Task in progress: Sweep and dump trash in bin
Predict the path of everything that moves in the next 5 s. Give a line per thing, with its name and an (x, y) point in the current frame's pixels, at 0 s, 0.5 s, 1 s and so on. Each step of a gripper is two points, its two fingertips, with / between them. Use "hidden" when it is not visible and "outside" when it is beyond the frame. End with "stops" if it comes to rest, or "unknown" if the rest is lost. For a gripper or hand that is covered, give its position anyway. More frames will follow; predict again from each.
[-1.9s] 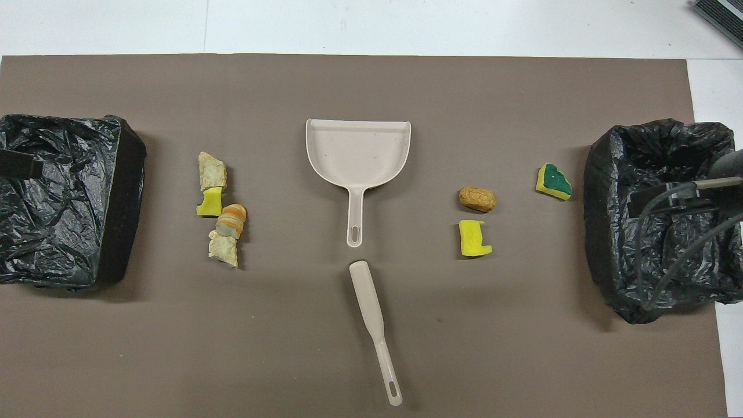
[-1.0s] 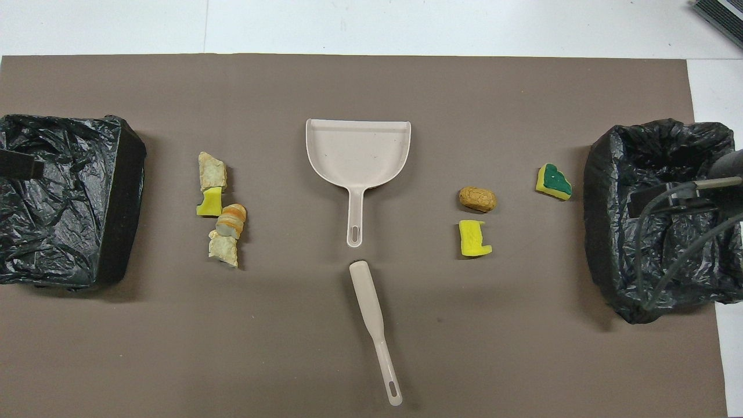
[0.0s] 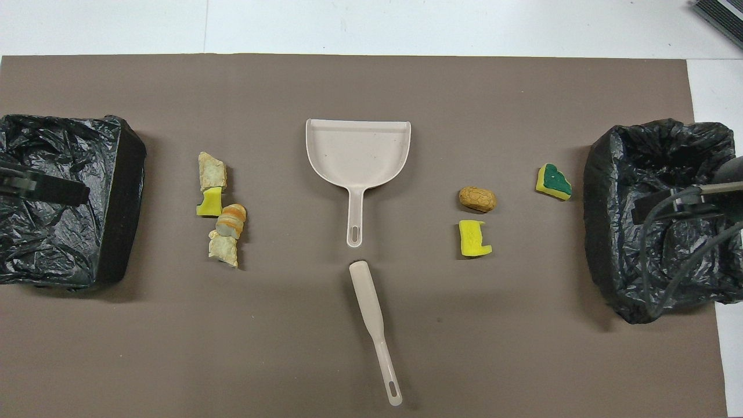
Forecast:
beige dustpan: (358, 163) (358, 163) (358, 163) (358, 163) (358, 163) (358, 163) (358, 163) (359, 164) (377, 165) (395, 145) (411, 148)
robot's left gripper: (86, 195)/(17, 181) (251, 234)/(194, 224) (347, 253)/(296, 251) (403, 332)/(356, 335) (403, 356)/(362, 360) (398, 362)/(365, 366) (394, 363)/(368, 366) (393, 363)/(367, 367) (395, 365)/(369, 369) (395, 372)/(372, 375) (383, 363)/(371, 365)
robot's right gripper: (702, 214)/(637, 218) (694, 223)/(631, 228) (616, 199)/(558, 202) (522, 188)/(470, 182) (441, 185)/(393, 178) (386, 191)/(343, 185) (371, 199)/(343, 196) (369, 211)/(354, 209) (395, 188)/(380, 188) (435, 182)/(420, 184) (468, 186)/(455, 193)

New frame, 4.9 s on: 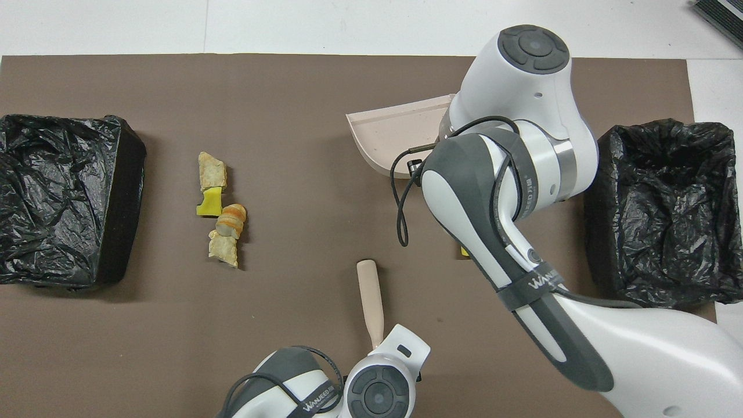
beige dustpan: (407, 145) (434, 170) (436, 172) (406, 200) (379, 223) stops
beige hand brush: (375, 329) (312, 269) (293, 254) (216, 211) (160, 182) (179, 194) (229, 203) (224, 216) (206, 249) (227, 263) (283, 250)
pale bread chunk: (211, 171) (211, 171) (211, 171) (211, 171) (211, 171) (213, 171) (258, 180) (283, 186) stops
small yellow sponge scrap: (210, 202) (210, 202) (210, 202) (210, 202) (210, 202) (210, 202) (253, 212) (278, 218) (277, 218) (278, 218) (311, 210)
orange striped croissant piece: (231, 221) (231, 221) (231, 221) (231, 221) (231, 221) (231, 221) (258, 235) (274, 243) (274, 243) (277, 243) (320, 246)
pale bread chunk: (223, 247) (223, 247) (223, 247) (223, 247) (223, 247) (223, 247) (225, 247) (227, 246) (228, 245) hidden (296, 235)
robot's left gripper: (386, 367)/(373, 368) (329, 318)/(316, 320) (231, 259)/(217, 261) (169, 226)/(155, 227) (165, 227)/(151, 227) (197, 242)/(184, 241) (258, 254)/(246, 253) (227, 253)/(213, 254) (221, 294)/(208, 300) (254, 304)/(243, 311) (306, 288)/(294, 292)
robot's right gripper: (462, 185)/(449, 192) (489, 186)/(481, 197) (482, 196)/(478, 210) (430, 212)/(429, 226) stops

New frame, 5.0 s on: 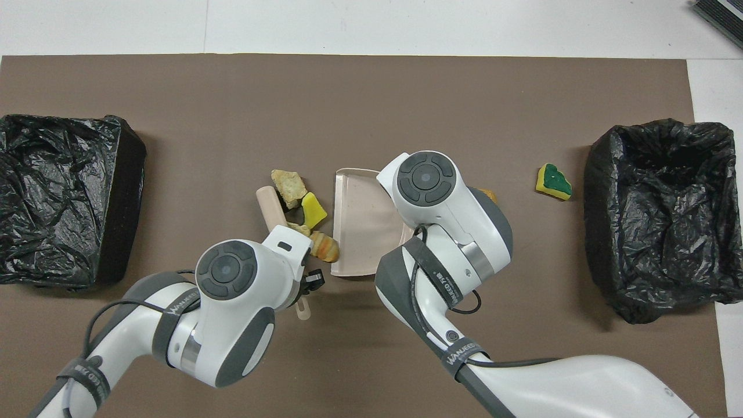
beige dustpan: (376, 223) (376, 223) (376, 223) (376, 223) (376, 223) (376, 223) (376, 223) (399, 208) (439, 185) (499, 160) (564, 152)
beige hand brush: (284, 250) (341, 245) (305, 221) (271, 204) (239, 192) (271, 218) (309, 243) (308, 241) (297, 242) (314, 277) (331, 314)
pale bread chunk: (288, 186) (309, 188) (313, 185) (313, 185) (313, 185) (336, 191) (357, 196) (382, 189) (419, 167) (480, 142) (544, 134)
small yellow sponge scrap: (312, 210) (365, 193) (373, 188) (373, 187) (373, 187) (380, 192) (388, 198) (416, 185) (455, 160) (517, 136) (582, 126)
orange striped croissant piece: (322, 246) (381, 237) (390, 236) (390, 236) (390, 236) (390, 236) (389, 237) (412, 224) (452, 202) (513, 181) (577, 175)
pale bread chunk: (296, 235) (363, 217) (368, 214) (367, 214) (367, 214) (369, 215) (375, 217) (401, 205) (439, 183) (499, 160) (564, 153)
robot's left gripper: (307, 288)/(295, 292) (360, 292)/(347, 293) (316, 268)/(304, 268) (245, 240)/(233, 239) (217, 233)/(206, 230) (259, 262)/(248, 257) (307, 292)/(297, 287) (299, 287)/(288, 282) (283, 284)/(271, 280) (317, 316)/(304, 315) (341, 361)/(328, 362)
robot's right gripper: (426, 215)/(426, 229) (426, 215)/(426, 229) (426, 215)/(426, 229) (426, 215)/(426, 229) (426, 215)/(426, 229) (427, 215)/(426, 229) (428, 216)/(427, 230) (457, 199)/(457, 213) (491, 174)/(492, 189) (569, 149)/(569, 164) (635, 142)/(636, 159)

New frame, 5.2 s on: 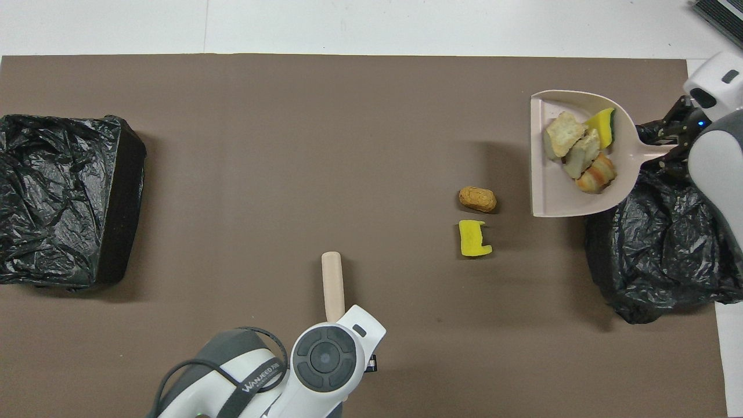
beige dustpan: (583, 152) (679, 182) (699, 195) (709, 210) (735, 230) (727, 232) (667, 219) (595, 202) (546, 189) (491, 179) (434, 171)
beige hand brush: (336, 324) (339, 341) stops
pale bread chunk: (563, 134) (657, 161) (674, 173) (674, 187) (628, 190) (628, 190) hidden hidden hidden hidden (628, 190)
small yellow sponge scrap: (601, 125) (697, 149) (719, 161) (727, 173) (666, 189) (657, 173) hidden hidden hidden hidden (654, 167)
orange striped croissant piece: (597, 174) (696, 199) (716, 211) (719, 225) (659, 257) (660, 258) (661, 258) (662, 258) hidden hidden (662, 258)
pale bread chunk: (583, 153) (679, 178) (698, 190) (705, 201) (646, 224) (646, 224) hidden hidden hidden hidden (646, 224)
robot's left gripper: (348, 369)/(335, 370) (350, 388)/(337, 389) (351, 389)/(338, 391) (350, 389)/(338, 390) (351, 388)/(338, 389) (352, 386)/(335, 388) (350, 326)/(304, 329) (286, 229)/(233, 226) (180, 164)/(119, 159) (74, 167)/(4, 154) (64, 168)/outside
robot's right gripper: (663, 144)/(663, 161) outside outside outside outside outside outside (658, 225)/(647, 240) (564, 227)/(549, 235) (470, 226)/(454, 229) (404, 219)/(389, 220)

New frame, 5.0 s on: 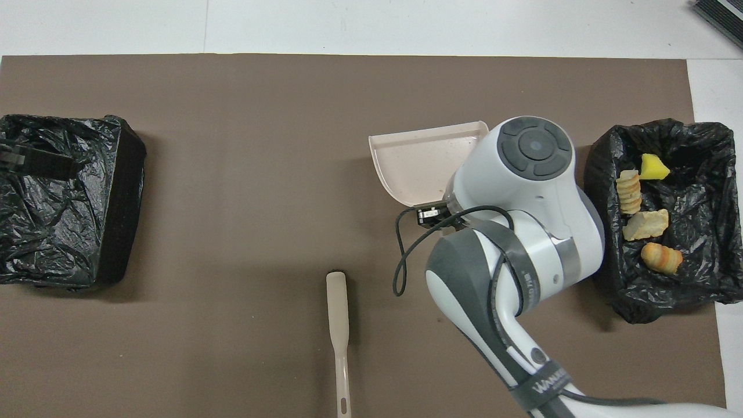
beige dustpan: (433, 171) (375, 173) stops
beige hand brush: (339, 341) (339, 341) (339, 341) (339, 341) (339, 341) (339, 341) (339, 341) (352, 346) (372, 346) (425, 319) (477, 287)
robot's left gripper: (64, 168)/outside (65, 169)/outside (66, 171)/outside (67, 173)/outside (70, 180)/outside (75, 181)/(4, 165) (81, 177)/(11, 159) (125, 158)/(58, 141) (173, 145)/(111, 128) (226, 147)/(169, 131) (344, 173)/(295, 165)
robot's right gripper: (404, 220)/(388, 220) (381, 215)/(366, 214) (397, 213)/(353, 211) (405, 251)/(355, 251) (375, 339)/(325, 338) (366, 360)/(325, 361) (352, 366)/(333, 367) (353, 372)/(341, 372) (399, 366)/(386, 364) (457, 334)/(444, 332) (515, 285)/(501, 285)

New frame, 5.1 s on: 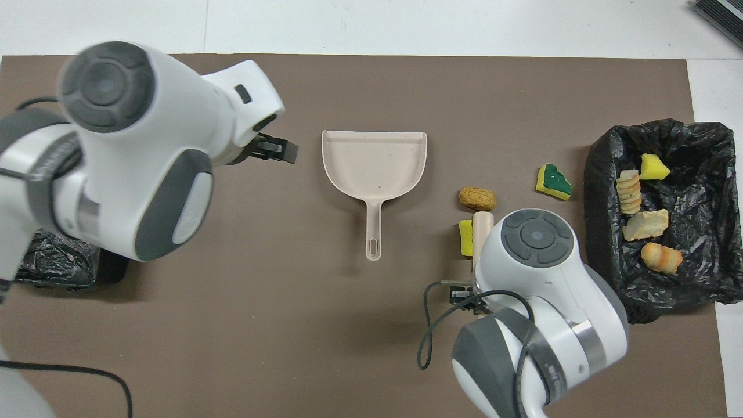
beige dustpan: (374, 173) (374, 173) (373, 172) (365, 168) (339, 163) (313, 164) (306, 168) (305, 187) (314, 204) (323, 222) (325, 230)
beige hand brush: (482, 283) (531, 240) (589, 221) (560, 217) (541, 204) (552, 208) (548, 212) (524, 217) (497, 219) (427, 227) (367, 237)
brown nugget: (476, 199) (476, 199) (476, 199) (476, 199) (476, 199) (476, 199) (476, 199) (476, 199) (464, 201) (397, 212) (335, 220)
green and yellow sponge piece: (554, 181) (554, 181) (551, 181) (528, 180) (483, 176) (483, 176) (483, 176) (482, 176) (463, 179) (395, 186) (341, 190)
robot's left gripper: (357, 179)/(309, 172) (394, 203)/(350, 200) (385, 206)/(358, 205) (367, 200)/(352, 199) (326, 205)/(311, 198) (279, 194)/(268, 183) (245, 187)/(240, 173) (246, 195)/(244, 180) (266, 214)/(265, 199) (273, 235)/(271, 220) (273, 245)/(270, 231)
robot's right gripper: (525, 278)/(511, 278) (600, 240)/(587, 242) (603, 240)/(590, 242) (546, 240)/(535, 241) (564, 218)/(552, 220) (570, 223)/(558, 226) (545, 235)/(534, 237) (532, 237)/(521, 239) (508, 242)/(497, 244) (441, 249)/(430, 251) (373, 262)/(362, 262)

